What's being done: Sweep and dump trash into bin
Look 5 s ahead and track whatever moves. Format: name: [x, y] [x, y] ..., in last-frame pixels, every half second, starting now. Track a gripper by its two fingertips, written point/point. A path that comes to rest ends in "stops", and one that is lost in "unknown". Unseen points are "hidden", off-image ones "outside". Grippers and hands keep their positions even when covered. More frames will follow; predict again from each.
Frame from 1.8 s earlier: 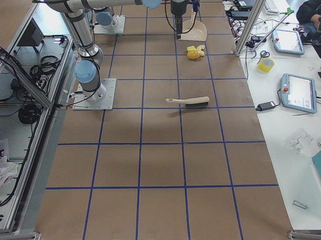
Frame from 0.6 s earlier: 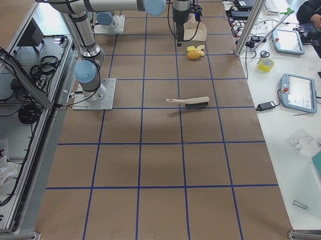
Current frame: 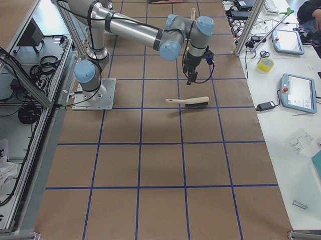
beige hand brush with black bristles: [191, 102] [191, 102] [191, 102] [191, 102] [191, 100] [191, 99] [191, 88] [190, 73] [190, 64] [190, 60] [190, 55]
robot's left gripper: outside/[180, 1] [198, 1]/[188, 3] [200, 9]/[190, 10] [199, 14]/[189, 14] [199, 16]/[189, 16] [198, 17]/[190, 17] stops
robot's right gripper: [185, 77]/[188, 88] [177, 92]/[181, 102] [172, 96]/[176, 107] [171, 98]/[174, 107] [171, 101]/[173, 105] [171, 100]/[172, 103] [172, 87]/[173, 90] [172, 68]/[172, 70] [171, 58]/[171, 60] [172, 52]/[171, 53] [173, 50]/[173, 51]

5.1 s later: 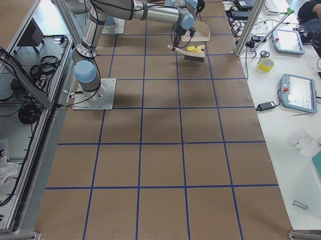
beige hand brush with black bristles: [190, 55] [190, 52] [191, 49] [189, 44] [188, 39] [189, 35] [191, 33] [193, 31] [195, 42] [198, 63] [199, 82]
beige dustpan: [196, 31] [196, 31] [196, 31] [196, 31] [196, 31] [196, 31] [197, 31] [197, 31] [195, 24] [192, 13] [190, 6]
yellow sponge piece: [191, 49] [191, 46] [191, 43] [192, 38] [192, 33] hidden hidden hidden hidden hidden [185, 5]
orange-yellow lump: [193, 54] [193, 50] [194, 46] [193, 41] [192, 36] hidden hidden hidden hidden hidden [186, 8]
pale curved bread piece: [201, 50] [201, 49] [202, 47] [202, 43] [202, 39] [202, 37] [202, 37] [202, 37] [201, 30] [198, 18] [196, 10]
robot's left gripper: [196, 18]/[192, 18] [196, 18]/[192, 18] [196, 19]/[192, 18] [196, 19]/[192, 18] [196, 18]/[192, 18] [196, 18]/[192, 18] [196, 17]/[192, 17] [196, 18]/[193, 18] [197, 18]/[193, 18] [195, 9]/[191, 9] outside
robot's right gripper: [173, 50]/[173, 51] [174, 48]/[173, 49] [175, 44]/[175, 46] [175, 40]/[174, 42] [172, 34]/[172, 36] [171, 32]/[171, 34] [172, 25]/[172, 28] [175, 25]/[174, 27] [181, 32]/[181, 34] [184, 53]/[184, 55] [180, 79]/[180, 82]

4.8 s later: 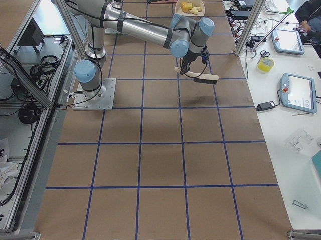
beige hand brush with black bristles: [200, 77] [198, 92] [196, 99] [195, 101] [194, 102] stops
robot's right gripper: [181, 70]/[181, 73] [178, 91]/[179, 94] [177, 97]/[178, 100] [176, 99]/[176, 103] [175, 101]/[175, 104] [174, 100]/[175, 106] [177, 98]/[177, 106] [176, 82]/[178, 92] [180, 55]/[181, 66] [178, 32]/[178, 41] [174, 27]/[174, 36]

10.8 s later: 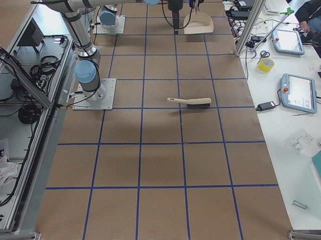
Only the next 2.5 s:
beige dustpan: [198, 23] [196, 26] [195, 29] [193, 31] stops
robot's left gripper: [197, 13]/[193, 13] [195, 17]/[191, 17] [194, 19]/[190, 19] [197, 14]/[189, 14] [195, 7]/[186, 8] outside

